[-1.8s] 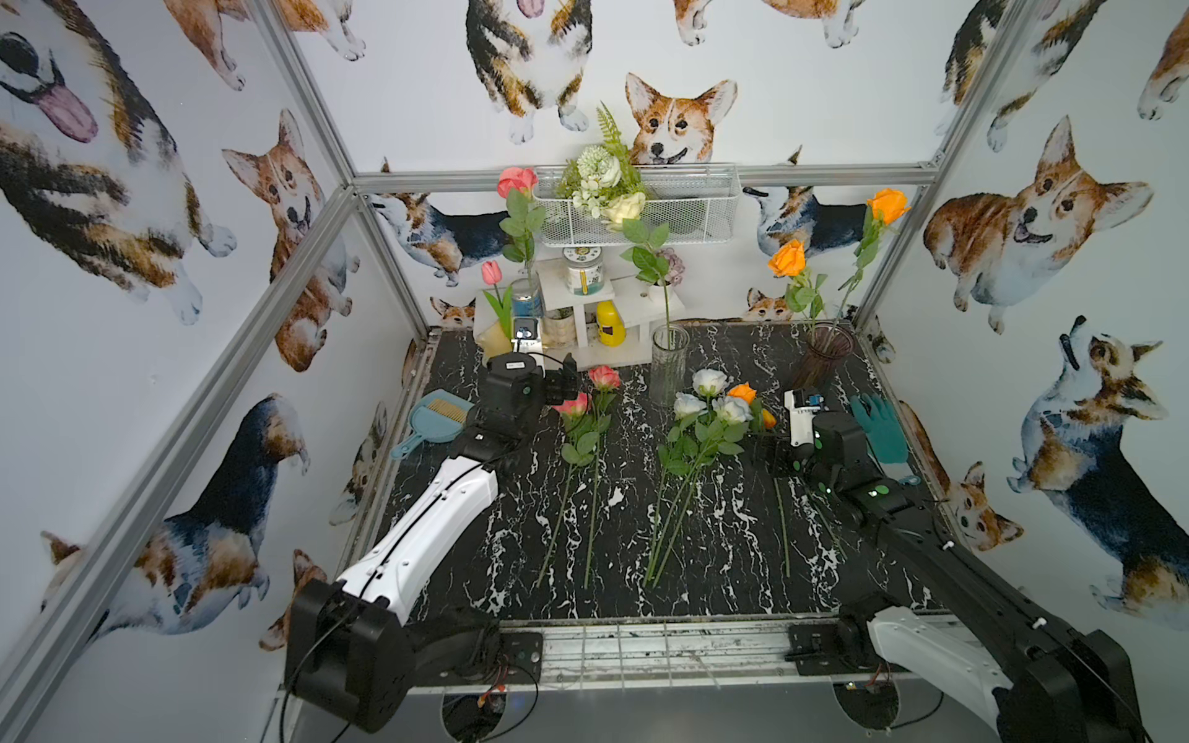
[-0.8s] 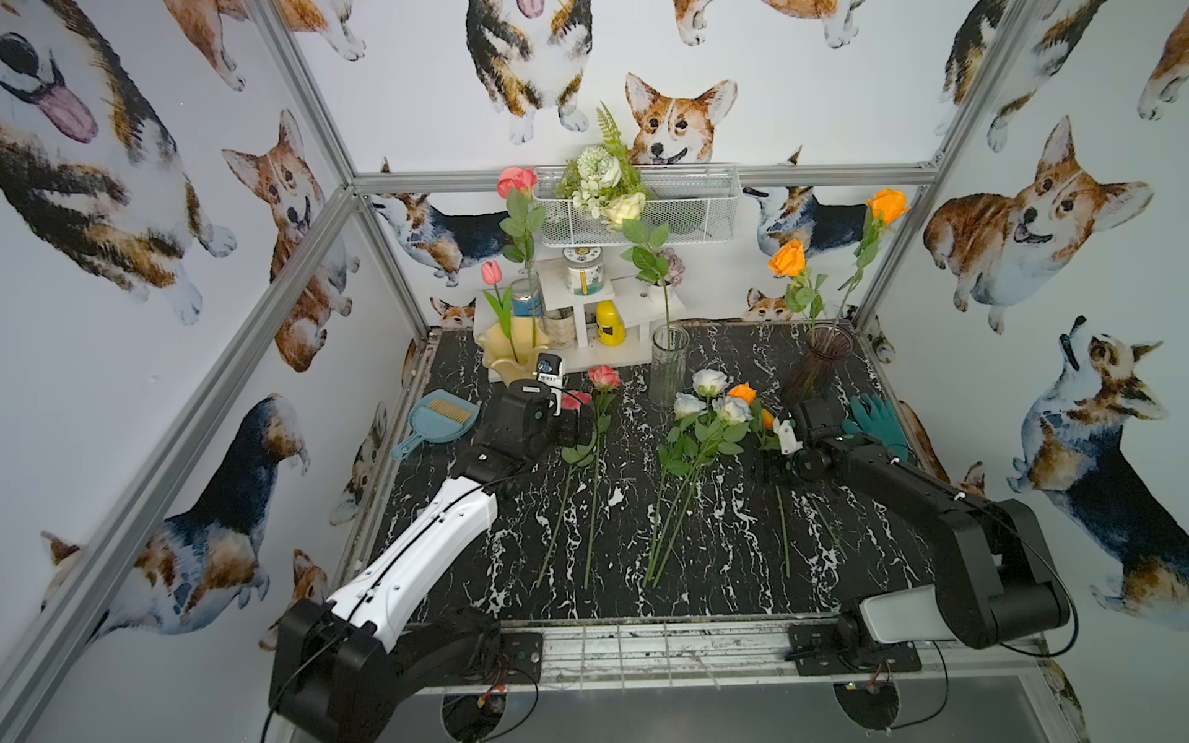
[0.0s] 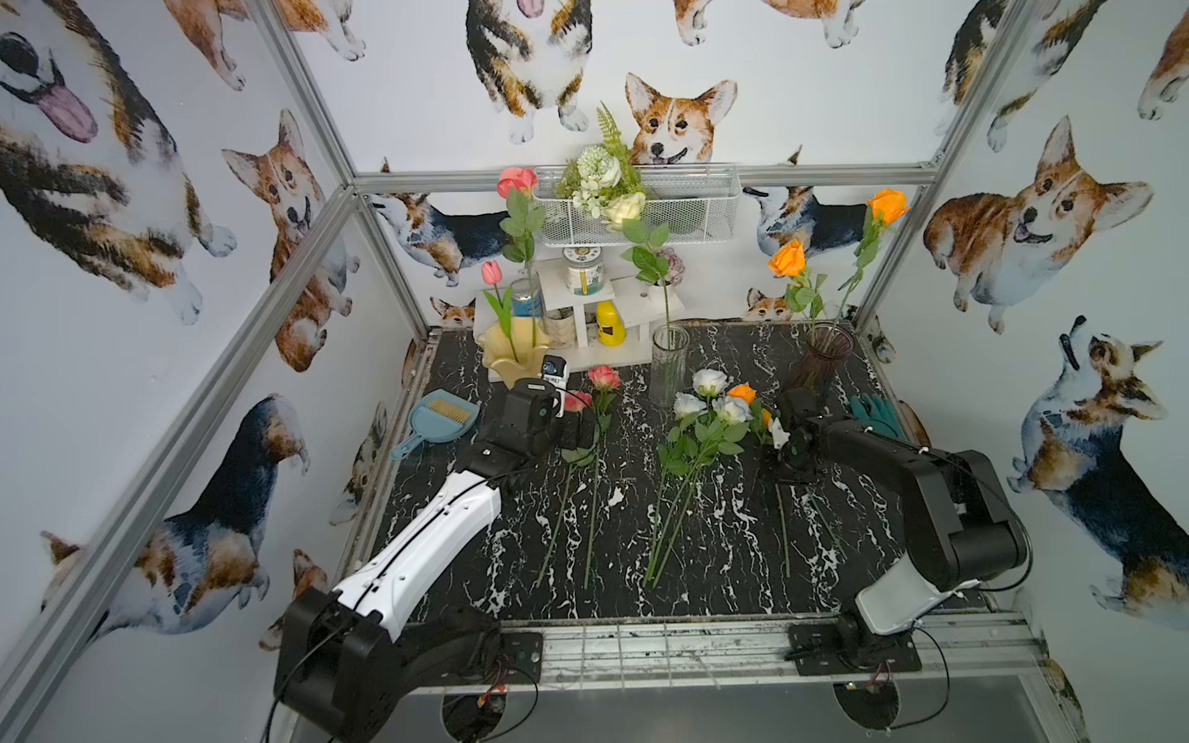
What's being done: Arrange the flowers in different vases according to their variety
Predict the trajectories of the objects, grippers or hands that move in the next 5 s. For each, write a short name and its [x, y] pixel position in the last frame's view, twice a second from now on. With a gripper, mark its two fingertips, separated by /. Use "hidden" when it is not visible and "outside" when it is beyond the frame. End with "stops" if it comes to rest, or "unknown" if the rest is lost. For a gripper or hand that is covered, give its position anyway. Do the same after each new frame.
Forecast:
orange rose: [767, 464] [766, 464] [761, 456] [770, 418] [811, 335] [865, 249] [881, 223] [867, 244] [836, 303] [814, 312] [804, 317]
left gripper: [572, 424]/[594, 425] [573, 424]/[595, 425] [575, 424]/[597, 426] [578, 428]/[601, 430] [571, 439]/[592, 442] [564, 448]/[584, 452] [563, 450]/[583, 453] [563, 450]/[583, 453] [560, 451]/[582, 454] [553, 456]/[575, 460] [548, 464]/[573, 467]
right gripper: [762, 466]/[780, 470] [768, 465]/[775, 467] [763, 458]/[769, 460] [772, 434]/[778, 436] [805, 384]/[811, 386] [843, 325]/[849, 327] [852, 300]/[857, 302] [843, 299]/[849, 301] [831, 308]/[841, 312] [823, 319]/[839, 324] [808, 342]/[826, 348]

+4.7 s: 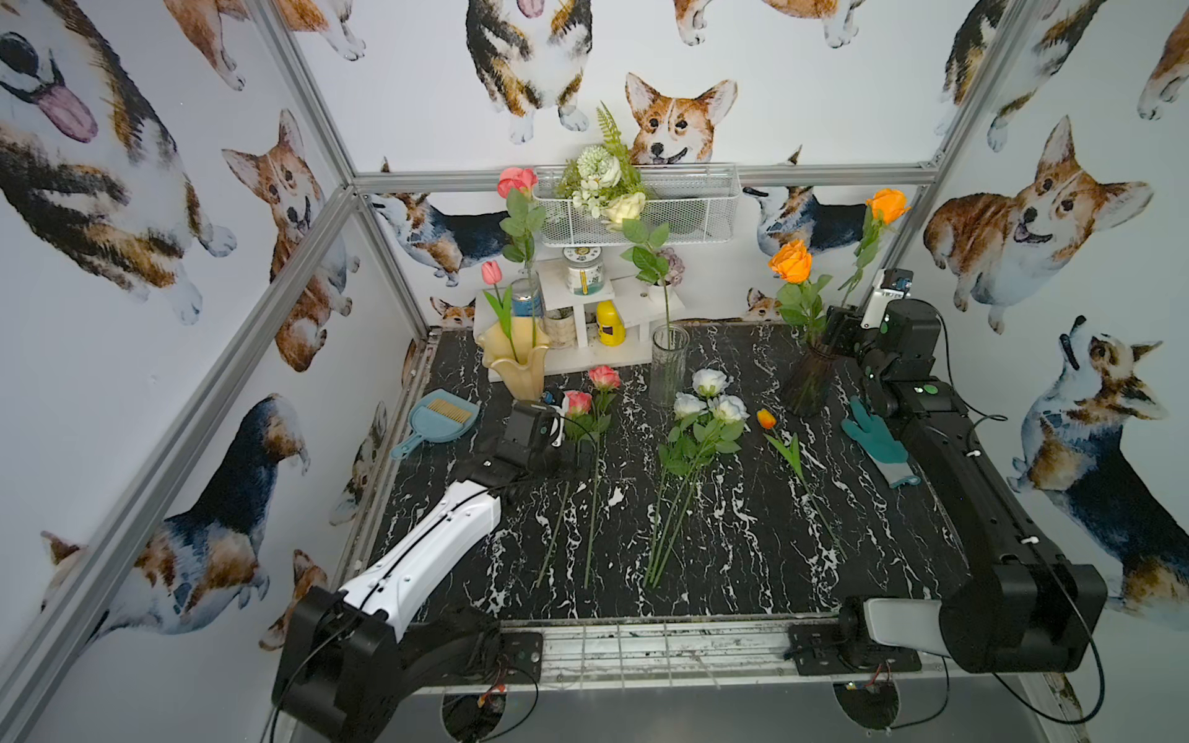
large pink rose: [567, 474] [567, 474] [567, 474] [566, 474] [563, 474] [560, 451] [559, 404] [554, 334] [526, 266] [485, 227] [487, 256]
left gripper: [550, 459]/[572, 463] [549, 466]/[573, 470] [550, 471]/[575, 475] [552, 476]/[575, 479] [560, 476]/[568, 478] [556, 466]/[561, 468] [553, 445]/[559, 446] [550, 409]/[556, 411] [531, 357]/[537, 357] [509, 319]/[515, 319] [506, 331]/[511, 331]
right gripper: [819, 323]/[838, 329] [802, 356]/[821, 362] [791, 385]/[808, 393] [780, 413]/[797, 422] [776, 419]/[792, 429] [775, 424]/[791, 435] stops

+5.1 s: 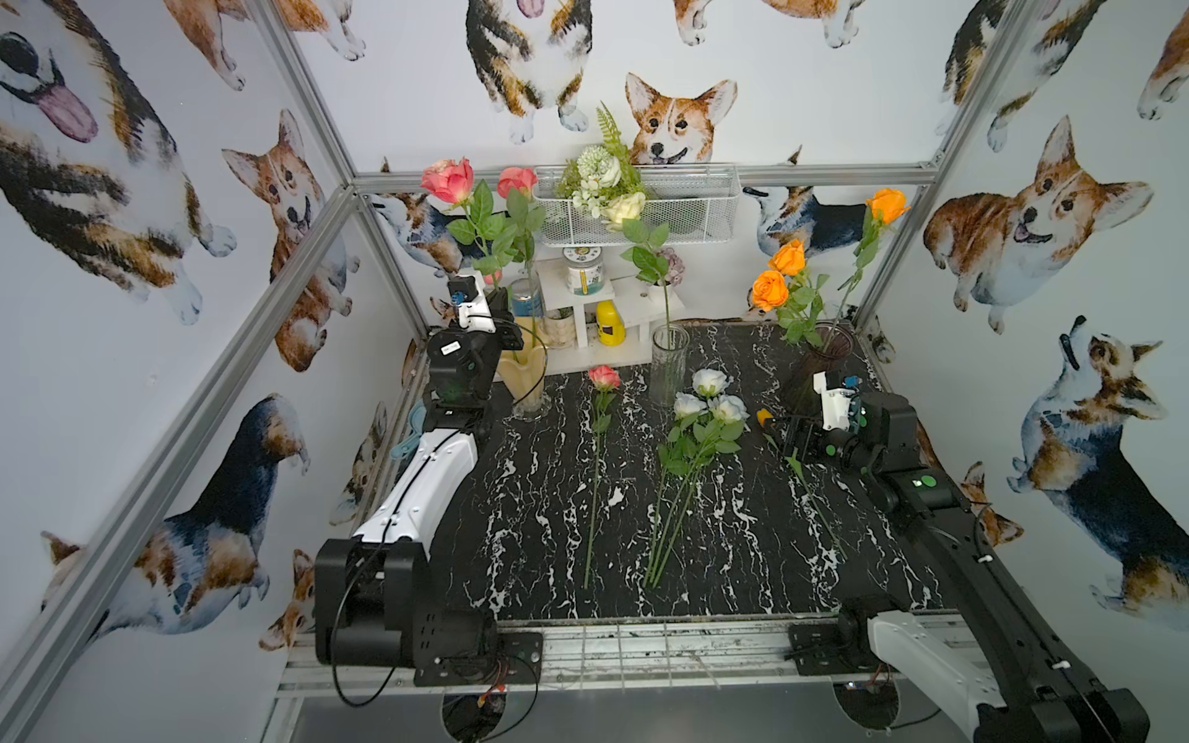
orange tulip: [799, 474] [799, 474] [799, 474] [799, 474] [799, 474] [799, 474] [801, 474] [792, 473] [782, 472] [785, 461] [789, 425]
large pink rose: [487, 260] [481, 329] [483, 340] [498, 355] [513, 366] [521, 368] [524, 370] [525, 370] [526, 370] [518, 364] [517, 367]
left gripper: [505, 332]/[511, 332] [502, 340]/[528, 336] [503, 351]/[529, 347] [517, 388]/[542, 385] [544, 427]/[568, 425] [557, 439]/[581, 439] [563, 444]/[587, 444] stops
right gripper: [780, 429]/[797, 440] [777, 431]/[793, 442] [773, 433]/[790, 444] [773, 437]/[790, 448] [771, 457]/[788, 466] [783, 473]/[803, 475] [793, 481]/[808, 477] [790, 477]/[797, 475] [780, 473]/[786, 472] [781, 467]/[787, 467] [784, 453]/[789, 454]

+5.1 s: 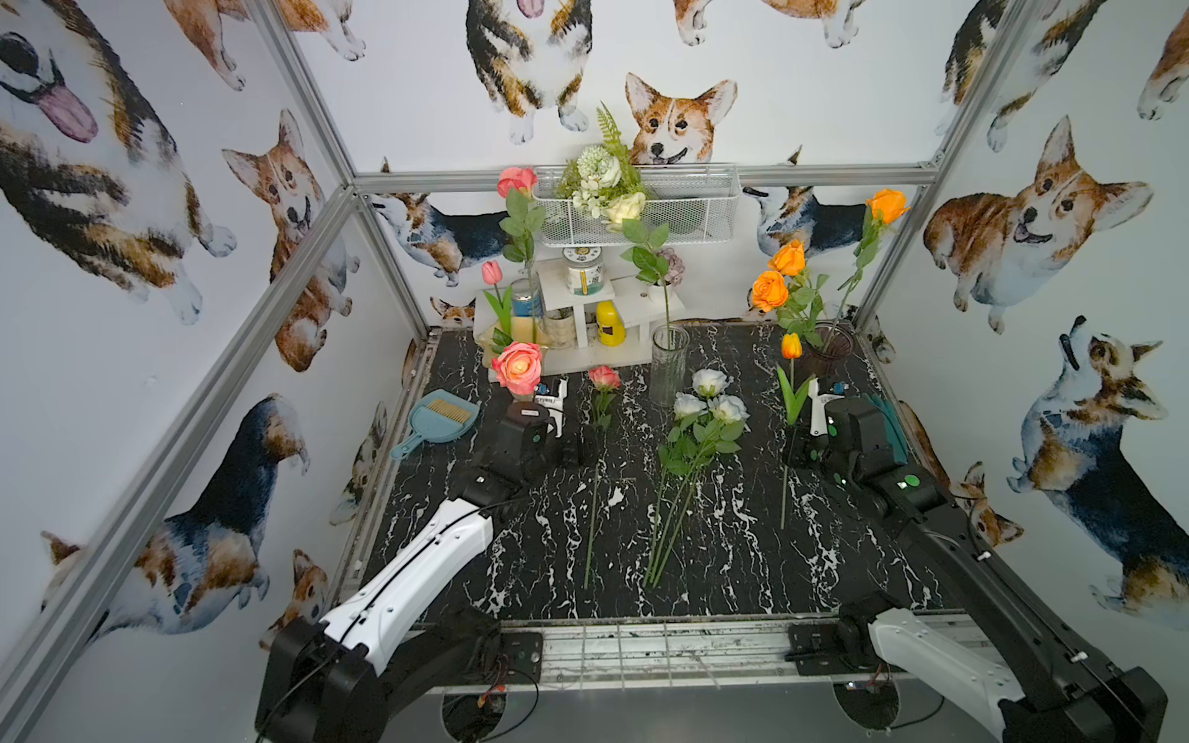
orange tulip: [790, 416] [832, 368] [878, 321] [914, 278] [887, 258] [864, 277] [843, 326] [840, 338] stops
left gripper: [567, 451]/[589, 451] [568, 463]/[591, 463] [574, 472]/[597, 473] [582, 476]/[604, 477] [582, 475]/[604, 477] [582, 474]/[604, 476] [583, 474]/[606, 476] [586, 476]/[608, 478] [596, 479]/[618, 483] [635, 480]/[658, 484] [655, 483]/[676, 489]
right gripper: [784, 450]/[790, 451] [814, 425]/[819, 427] [845, 381]/[850, 383] [866, 336]/[871, 338] [847, 313]/[852, 315] [834, 311]/[842, 314] [825, 316]/[842, 322] [826, 323]/[845, 329] [817, 349]/[836, 355] [811, 399]/[827, 408] [804, 428]/[819, 439]

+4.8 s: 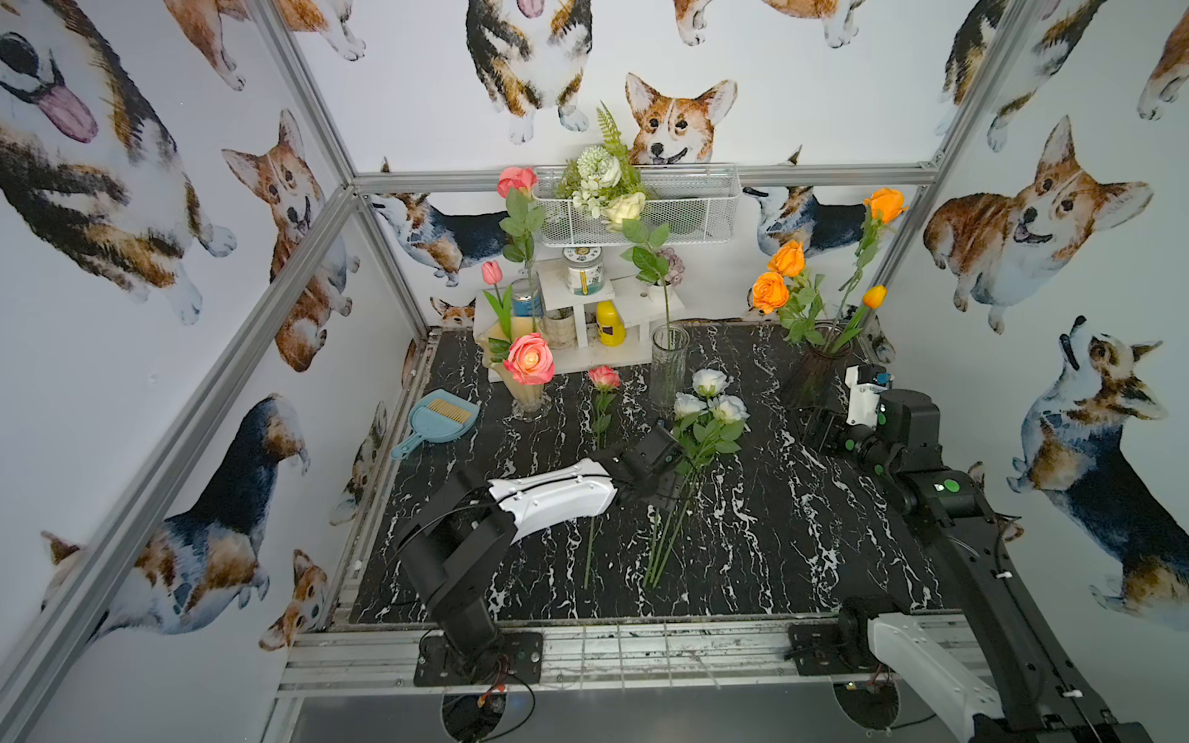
white rose: [672, 472] [672, 472] [672, 472] [672, 470] [659, 467] [659, 432] [661, 402] [663, 392] [682, 355] [691, 279] [686, 225]
left gripper: [652, 481]/[674, 487] [659, 486]/[679, 492] [661, 487]/[680, 491] [667, 485]/[676, 487] [654, 482]/[660, 484] [652, 468]/[657, 470] [654, 463]/[660, 465] [649, 464]/[660, 468] [633, 472]/[650, 479] [603, 494]/[625, 500] [589, 495]/[611, 499]
right gripper: [804, 425]/[819, 437] [804, 432]/[819, 443] [804, 434]/[819, 445] [801, 439]/[816, 450] [789, 449]/[804, 462] [741, 474]/[753, 491] [677, 479]/[685, 496] [659, 450]/[665, 459] [677, 415]/[681, 422] [688, 342]/[693, 346] [688, 284]/[693, 287]

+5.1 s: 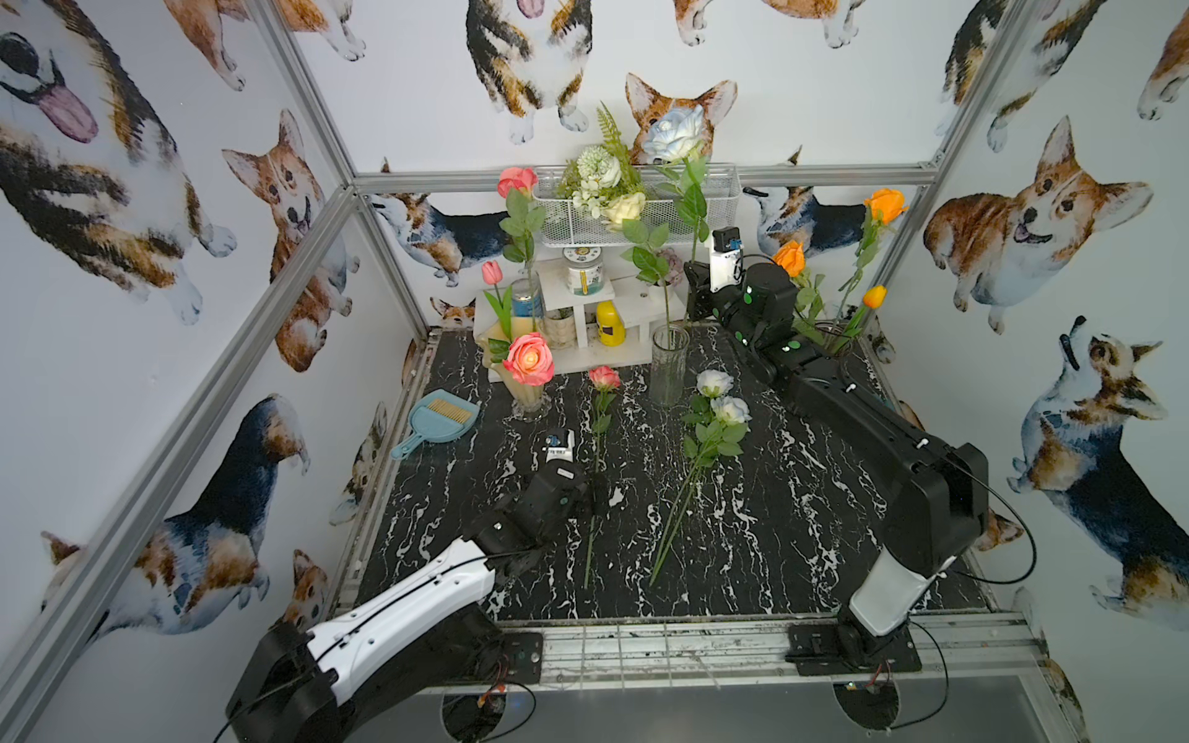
small pink rose: [598, 459] [598, 459] [598, 459] [598, 459] [598, 459] [598, 459] [598, 459] [594, 460] [589, 459] [592, 441] [609, 399]
white rose: [686, 219] [663, 260] [644, 311] stops
left gripper: [587, 494]/[609, 498] [583, 490]/[606, 494] [584, 490]/[606, 494] [586, 489]/[608, 493] [590, 478]/[613, 484] [588, 457]/[612, 463] [587, 443]/[611, 447] stops
right gripper: [687, 277]/[693, 280] [674, 299]/[682, 303] [662, 313]/[678, 317] [666, 324]/[681, 332] [676, 369]/[691, 380] [717, 402]/[728, 419] [732, 419]/[743, 438] [738, 420]/[749, 439] [741, 422]/[753, 441] [744, 428]/[755, 446] [750, 431]/[762, 450]

